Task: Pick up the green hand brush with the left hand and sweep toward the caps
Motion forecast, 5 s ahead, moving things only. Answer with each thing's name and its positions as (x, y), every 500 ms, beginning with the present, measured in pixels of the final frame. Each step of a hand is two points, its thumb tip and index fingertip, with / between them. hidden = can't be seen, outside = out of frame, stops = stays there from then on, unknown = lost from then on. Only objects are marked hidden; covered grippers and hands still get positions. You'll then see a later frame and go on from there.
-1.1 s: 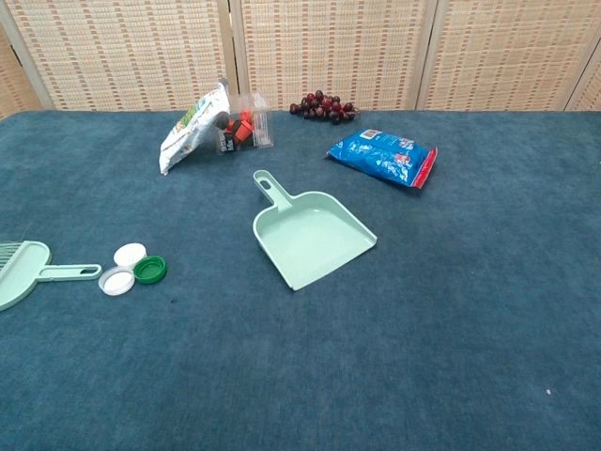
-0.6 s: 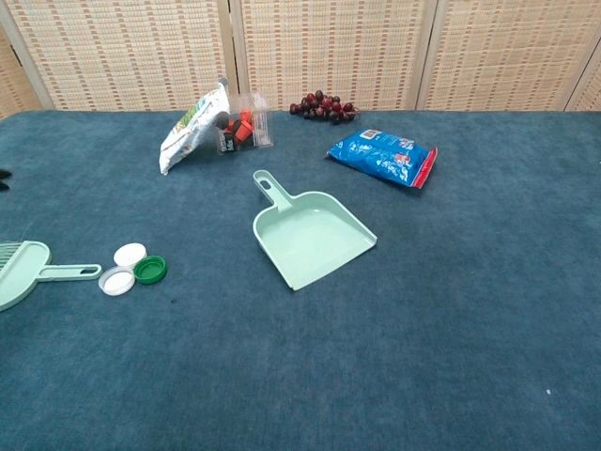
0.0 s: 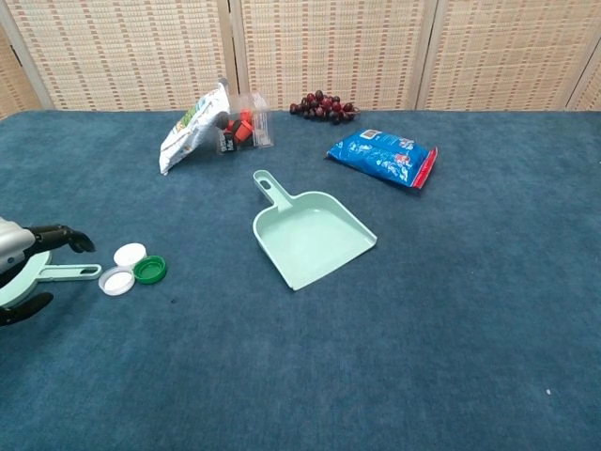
mint green hand brush: (23, 273) (23, 273) (22, 274) (23, 272) (34, 260) (53, 227) (63, 218) (97, 240) (144, 245) (184, 256) (154, 251)
white bottle cap: (131, 256) (131, 256) (131, 256) (131, 256) (131, 256) (131, 256) (131, 256) (136, 258) (167, 262) (213, 265) (233, 266)
translucent white bottle cap: (116, 281) (116, 281) (116, 281) (116, 281) (116, 281) (116, 281) (116, 281) (123, 283) (157, 291) (197, 301) (213, 307)
green bottle cap: (150, 270) (150, 270) (150, 270) (150, 270) (150, 270) (150, 270) (150, 270) (156, 271) (188, 275) (227, 283) (243, 288)
left robot hand: (52, 296)/(93, 250) (64, 287)/(95, 248) (63, 285)/(82, 259) (64, 276)/(74, 258) (77, 253)/(84, 230) (60, 183)/(60, 173) (54, 172)/(61, 168) (98, 198)/(97, 182) (149, 206)/(149, 188) (192, 216)/(193, 196) (172, 218)/(174, 199)

